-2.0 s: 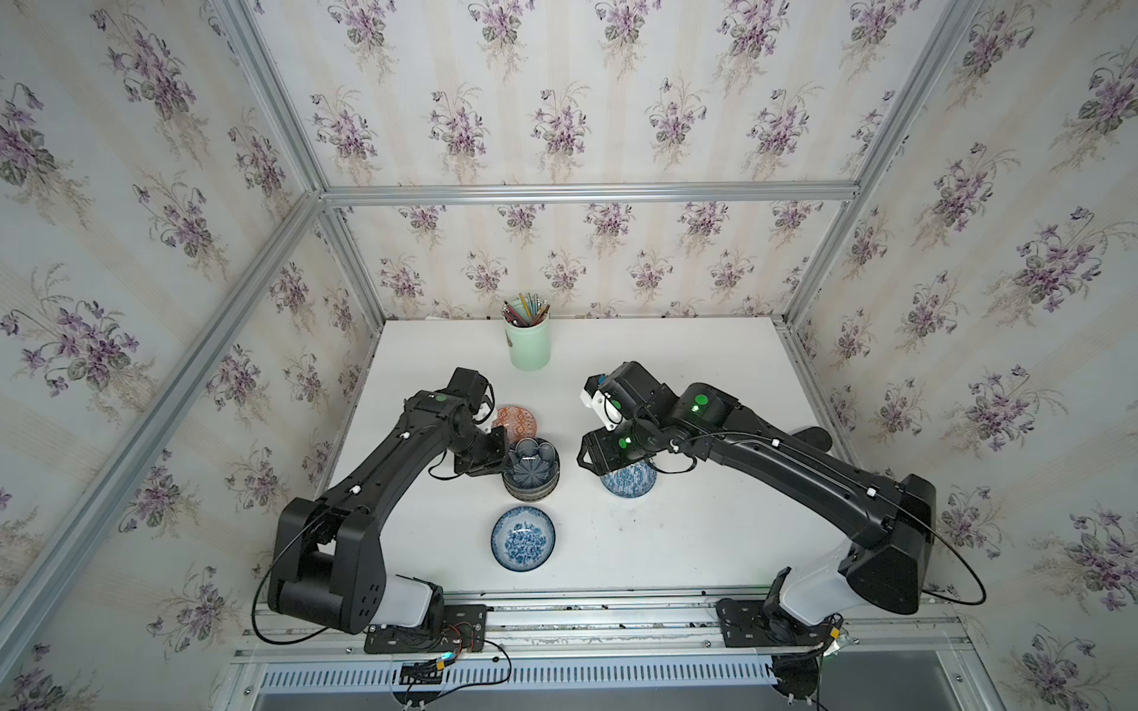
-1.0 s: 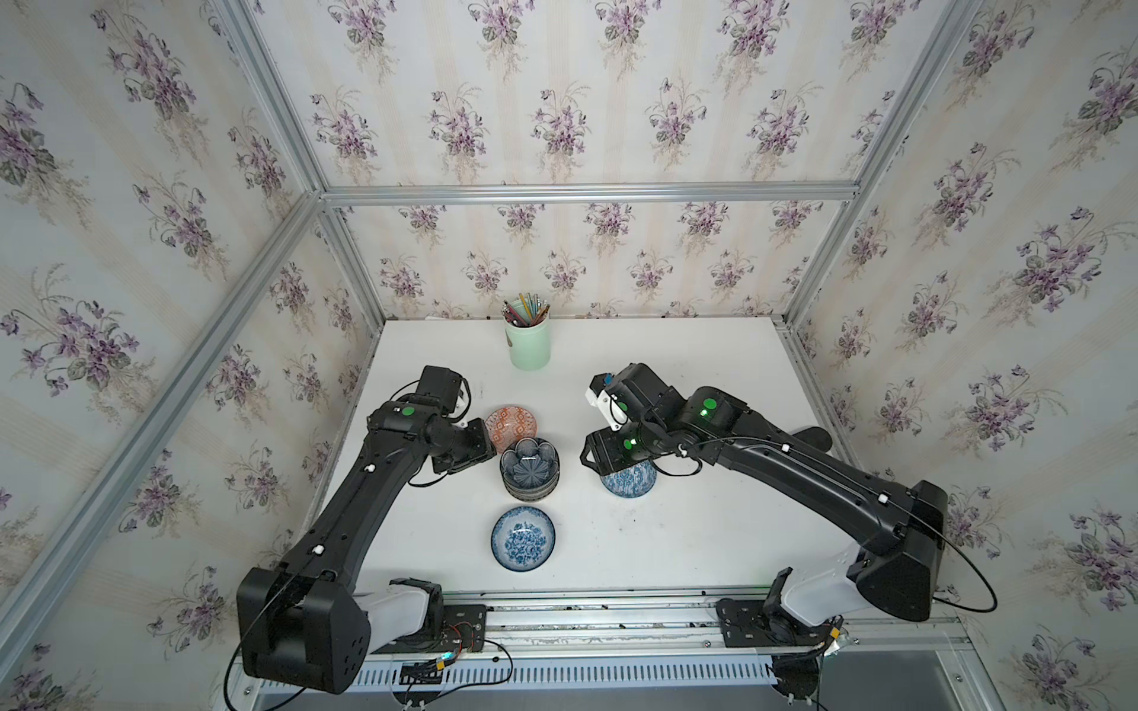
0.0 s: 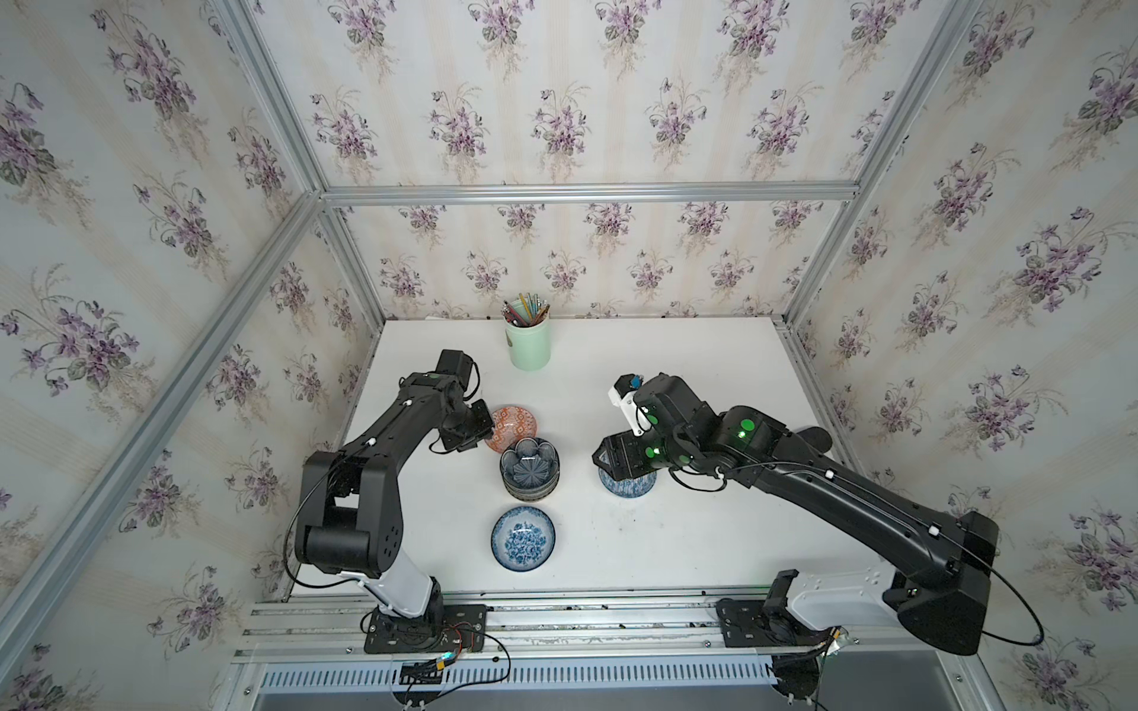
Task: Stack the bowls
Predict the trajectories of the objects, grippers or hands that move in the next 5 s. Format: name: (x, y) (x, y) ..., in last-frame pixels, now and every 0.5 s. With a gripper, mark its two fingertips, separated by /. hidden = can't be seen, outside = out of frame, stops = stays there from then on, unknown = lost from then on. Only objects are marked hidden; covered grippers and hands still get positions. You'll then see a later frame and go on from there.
orange patterned bowl: (510, 427) (510, 427) (510, 427) (510, 417) (510, 403) (526, 402) (549, 430) (560, 451) (560, 451) (562, 452) (569, 448)
robot's left gripper: (477, 444)/(490, 437) (480, 439)/(489, 434) (485, 440)/(490, 437) (487, 440)/(489, 439) (486, 426)/(487, 425) (492, 396)/(494, 395) (524, 438)/(526, 437) (531, 452)/(532, 451) (532, 452)/(533, 452) (531, 457)/(532, 457) (525, 450)/(541, 448)
robot's right gripper: (595, 459)/(625, 449) (597, 461)/(624, 453) (598, 466)/(624, 458) (597, 468)/(623, 459) (597, 469)/(624, 460) (590, 451)/(617, 444) (587, 440)/(604, 435) (585, 447)/(599, 444) stops

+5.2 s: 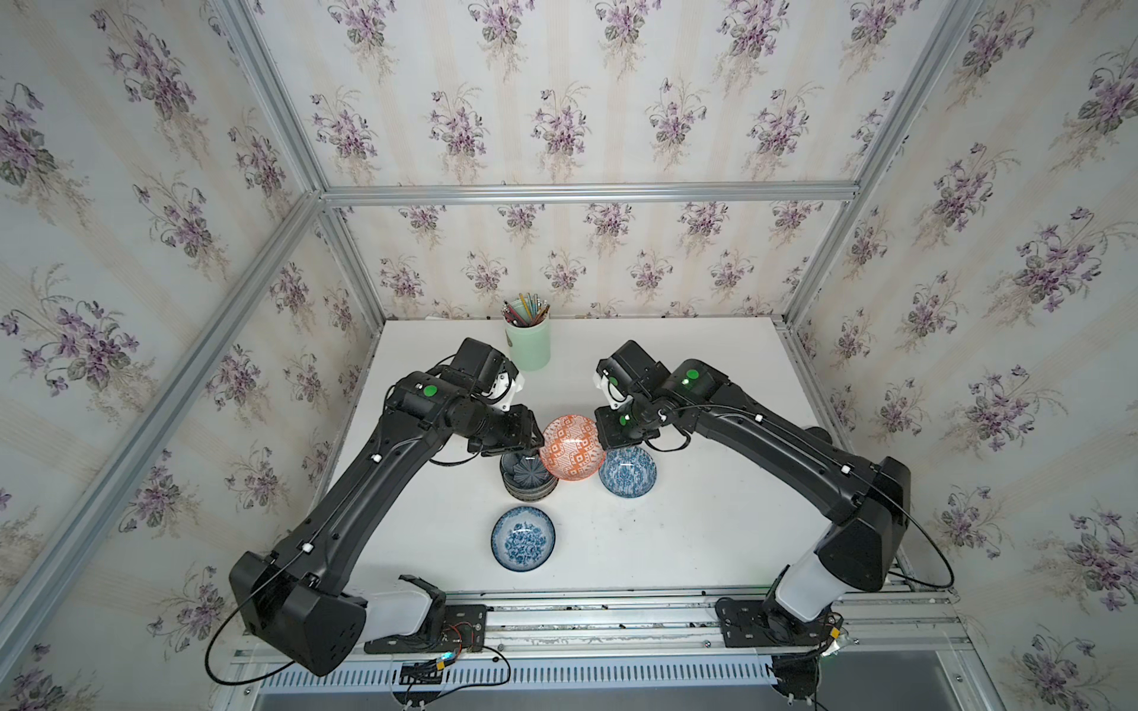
orange patterned bowl: (573, 446) (603, 442) (619, 454) (626, 459) stops
robot's left gripper: (521, 446)/(543, 443) (484, 454)/(509, 452) (468, 473)/(493, 471) stops
robot's right gripper: (600, 439)/(603, 438) (631, 437)/(633, 437) (643, 454)/(645, 455) (654, 459)/(656, 459) (653, 464)/(655, 465) stops

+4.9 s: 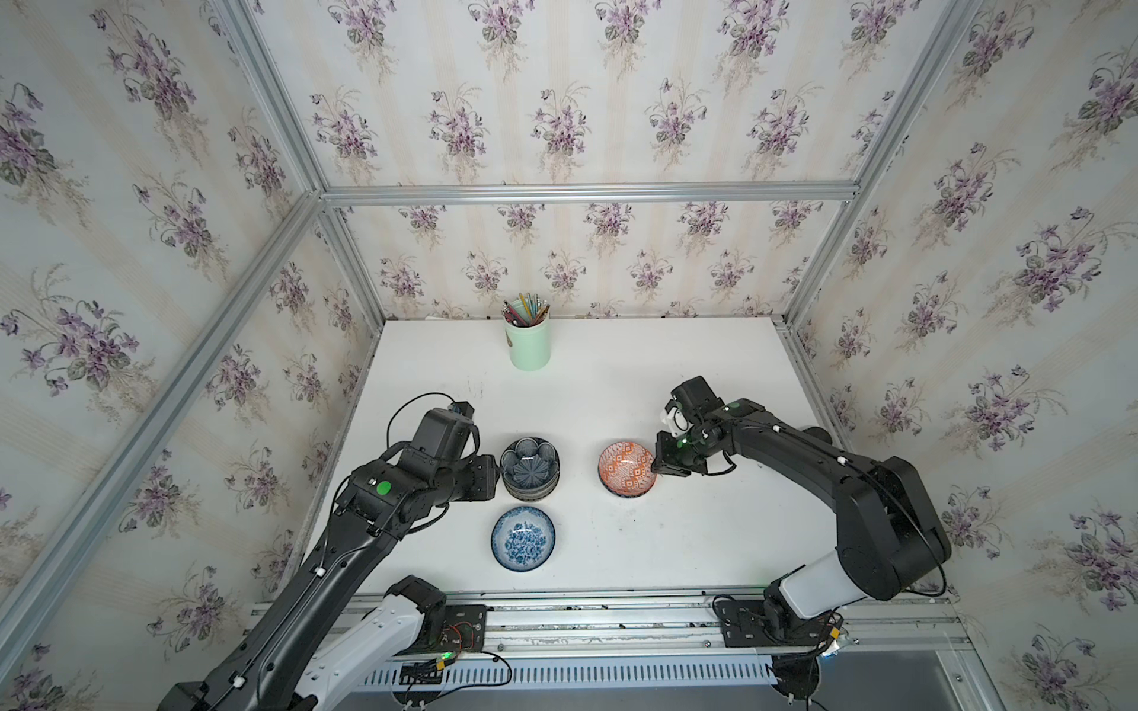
blue and white floral bowl: (523, 539) (523, 539) (523, 539) (523, 539) (523, 539) (523, 539) (523, 539) (523, 539) (524, 539) (533, 525) (563, 486)
robot's left gripper: (473, 473)/(498, 473) (474, 474)/(499, 473) (473, 473)/(498, 473) (469, 485)/(494, 481) (480, 539)/(501, 529) (490, 551)/(499, 547) (494, 550)/(497, 549) (495, 550)/(496, 550) (496, 550)/(498, 550) (501, 534)/(502, 534) (532, 480)/(533, 480)
robot's right gripper: (652, 470)/(655, 471) (650, 469)/(656, 471) (648, 468)/(658, 471) (648, 445)/(673, 451) (663, 436)/(689, 442) (665, 441)/(690, 447) (665, 444)/(690, 450) (665, 444)/(690, 450) (659, 450)/(683, 455) (632, 459)/(654, 460) (609, 461)/(629, 459)

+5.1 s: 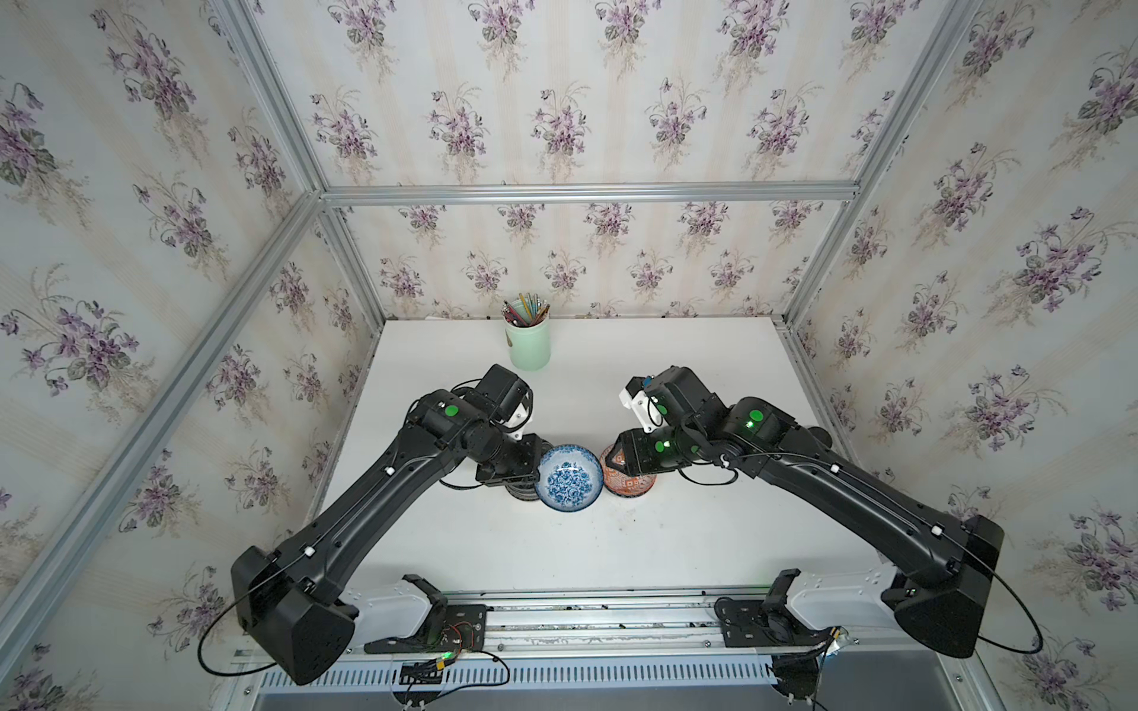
blue and white floral bowl: (569, 478) (574, 479) (577, 480) (578, 480) (573, 475) (596, 459) (618, 446) (624, 457) stops
robot's left gripper: (537, 478)/(538, 478) (544, 478)/(545, 478) (546, 478)/(547, 478) (547, 477)/(548, 477) (537, 476)/(560, 475) (500, 464)/(534, 465) (474, 473)/(510, 474) (472, 481)/(507, 481) stops
robot's right gripper: (606, 462)/(626, 460) (605, 470)/(620, 468) (603, 472)/(612, 471) (603, 473)/(607, 472) (600, 469)/(603, 468) (613, 444)/(616, 444) (645, 447)/(648, 448) (649, 459)/(652, 459) stops

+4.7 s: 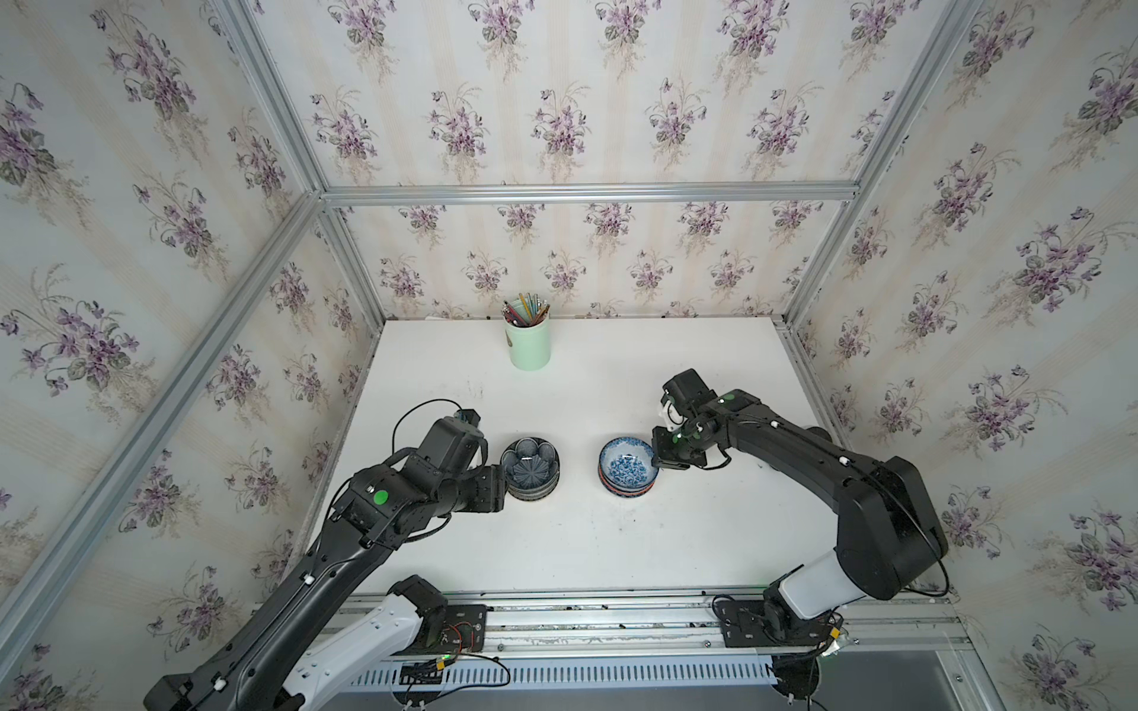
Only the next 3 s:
robot's left gripper: (473, 482)/(507, 483) (473, 483)/(507, 483) (473, 483)/(508, 484) (427, 456)/(470, 451) (392, 462)/(429, 450) (421, 417)/(453, 412) (426, 415)/(463, 412)
robot's right gripper: (653, 463)/(656, 464) (653, 464)/(655, 465) (646, 463)/(658, 465) (671, 410)/(717, 415) (730, 438)/(778, 448) (741, 416)/(788, 427) (735, 402)/(780, 411)

